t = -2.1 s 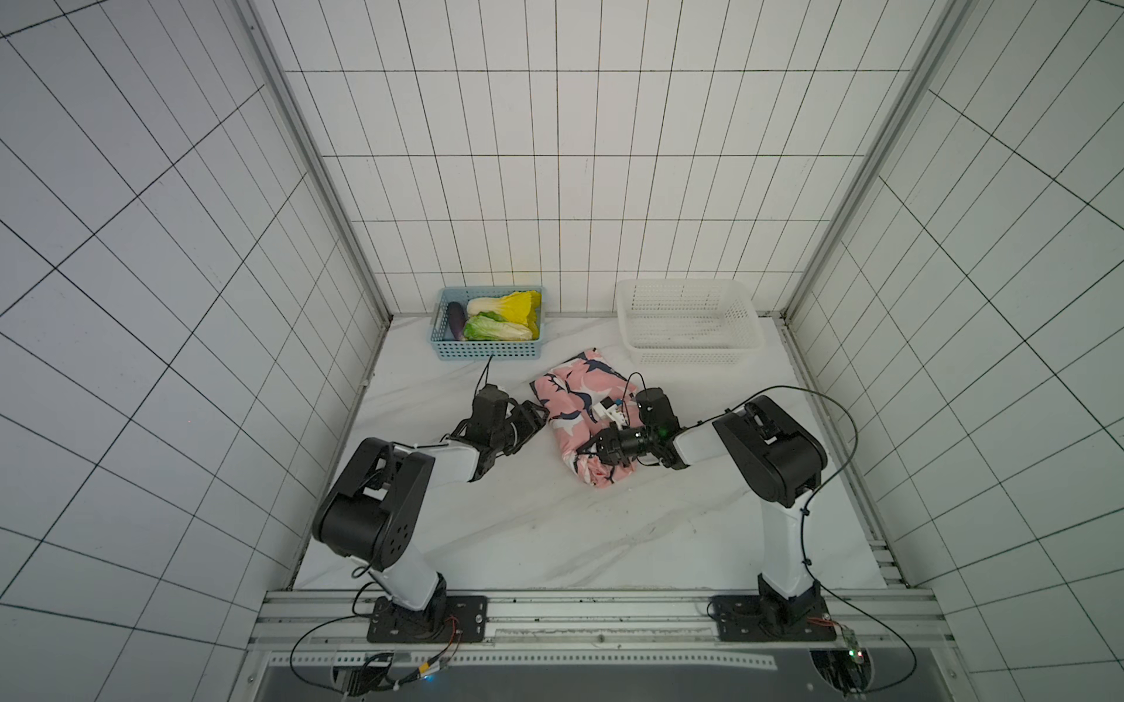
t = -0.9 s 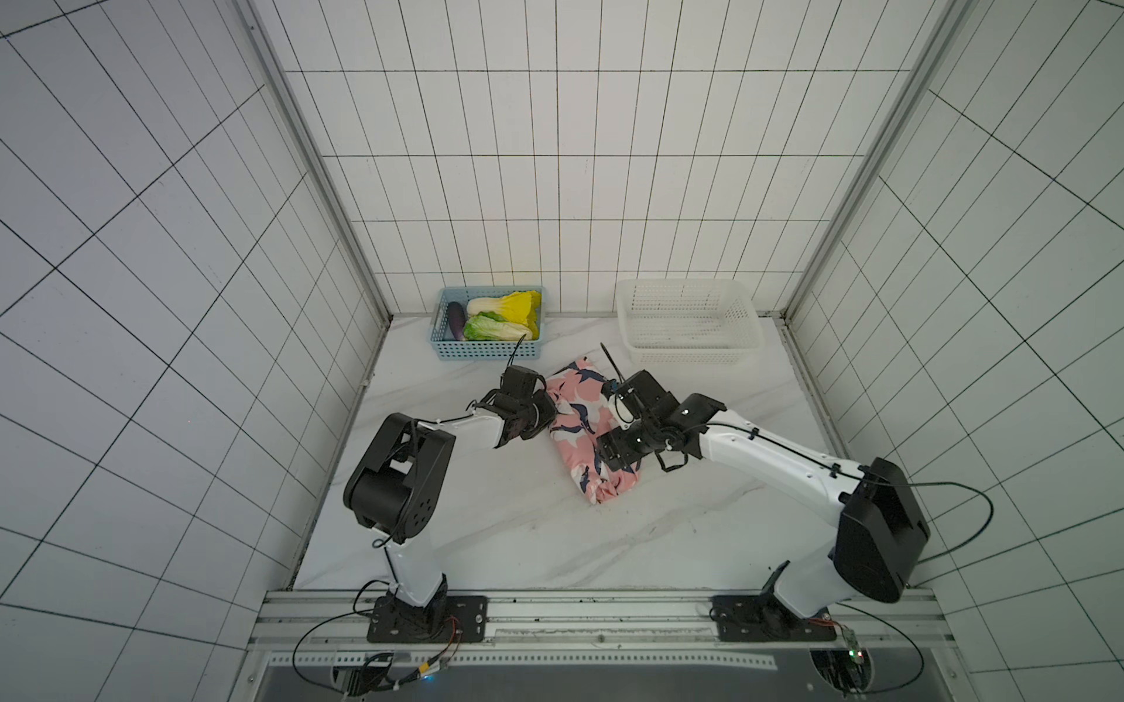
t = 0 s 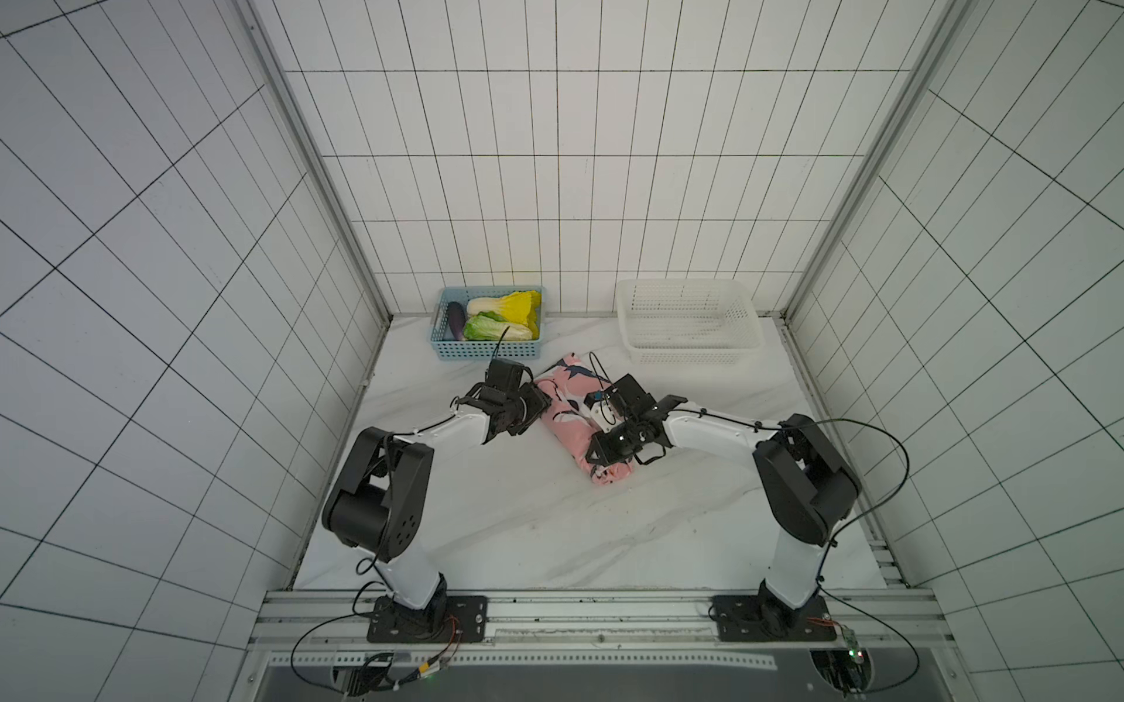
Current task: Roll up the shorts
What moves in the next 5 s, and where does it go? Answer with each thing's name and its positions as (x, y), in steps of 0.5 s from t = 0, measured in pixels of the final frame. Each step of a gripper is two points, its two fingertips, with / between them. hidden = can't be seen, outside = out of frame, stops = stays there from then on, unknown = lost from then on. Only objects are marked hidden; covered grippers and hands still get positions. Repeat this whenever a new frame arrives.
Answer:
robot's left gripper: (534, 415)/(550, 399) (535, 421)/(552, 403) (555, 395)/(568, 380) (563, 389)/(563, 389) (556, 399)/(556, 399) (552, 404)/(553, 404) (534, 390)/(550, 376) (549, 407)/(567, 394) (569, 397)/(587, 387) (581, 391)/(583, 390) (559, 400)/(561, 399)
robot's right gripper: (586, 461)/(591, 459) (583, 457)/(585, 460) (583, 455)/(585, 459) (591, 447)/(607, 456) (594, 469)/(625, 445) (581, 470)/(604, 446) (586, 458)/(592, 457) (591, 448)/(593, 452) (596, 442)/(597, 446) (599, 432)/(604, 450) (606, 446)/(642, 436)

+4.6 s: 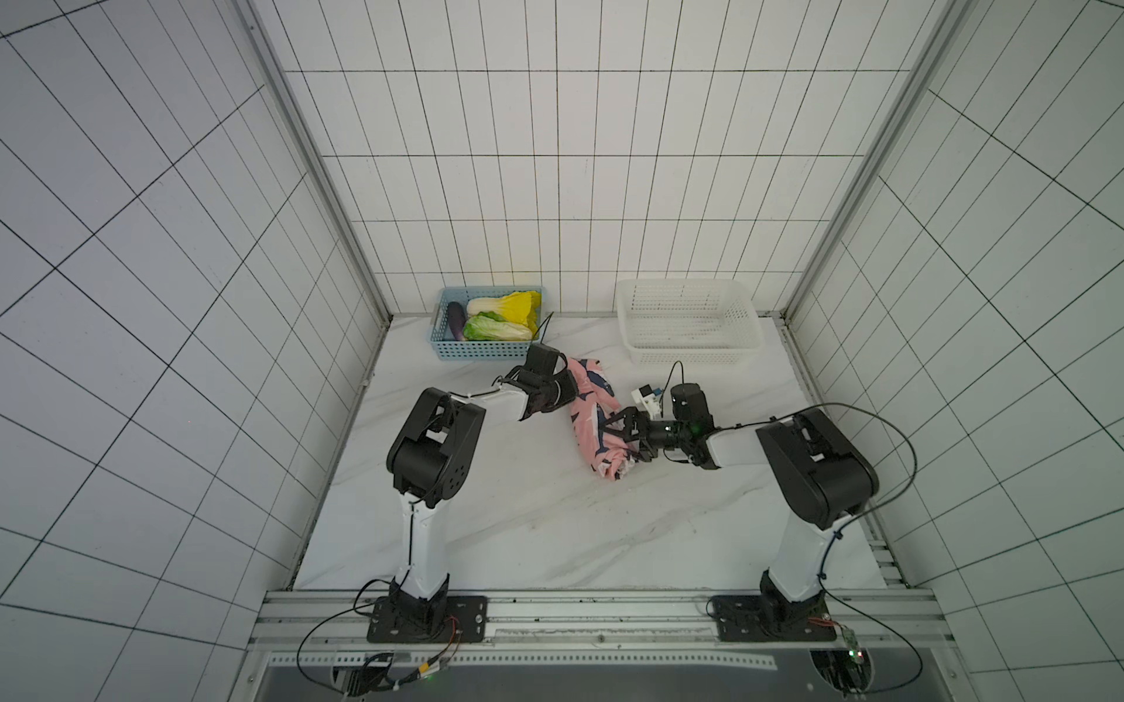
pink patterned shorts: (601, 416) (588, 427) (578, 435) (575, 435) (576, 431) (583, 430) (599, 377) (663, 300) (688, 293) (682, 298) (680, 312)
robot's left gripper: (576, 391)/(577, 390) (559, 401)/(560, 400) (559, 401)/(561, 400) (560, 402)/(561, 402) (556, 402)/(572, 397) (495, 383)/(513, 372) (483, 407)/(501, 394) (483, 413)/(501, 400) (484, 430)/(502, 417) stops
robot's right gripper: (599, 427)/(612, 444) (595, 452)/(629, 438) (585, 440)/(616, 433) (571, 434)/(599, 429) (577, 430)/(580, 430) (584, 433)/(586, 433) (595, 383)/(597, 383) (670, 283)/(672, 284) (687, 294)/(689, 296) (680, 294)/(681, 296) (674, 299)/(680, 314)

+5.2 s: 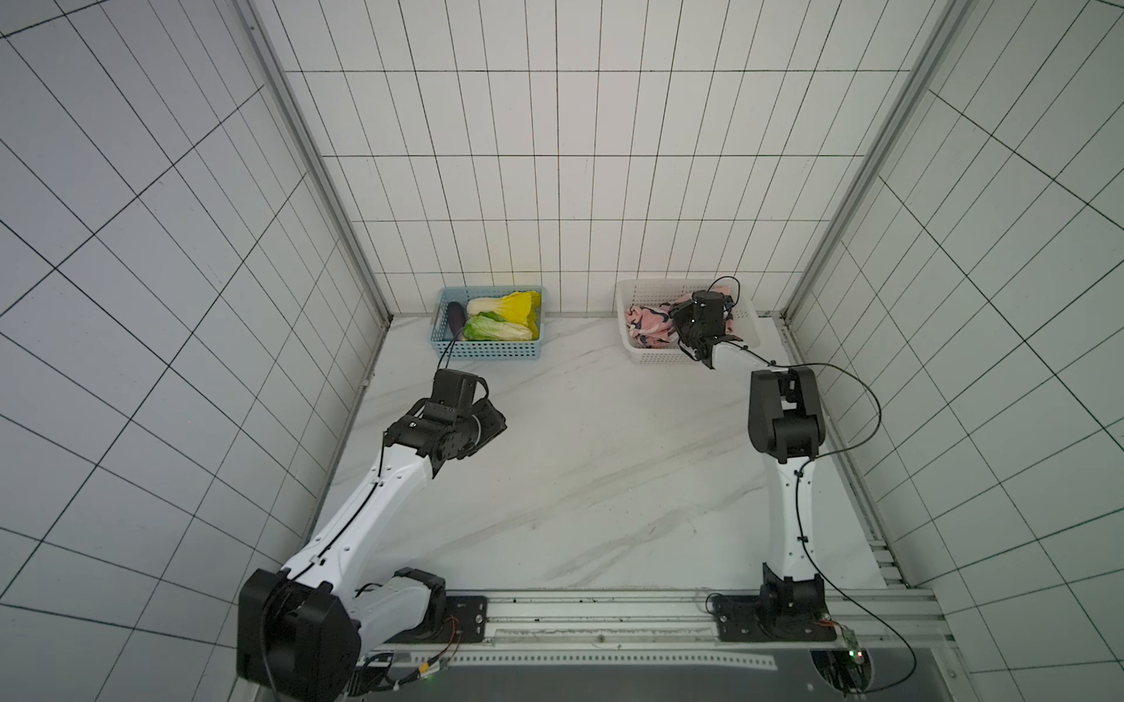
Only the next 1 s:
robot's left gripper: (486, 431)/(503, 418) (468, 402)/(505, 379) (387, 387)/(432, 367)
robot's right gripper: (673, 303)/(681, 318) (693, 282)/(721, 307) (763, 388)/(813, 404)

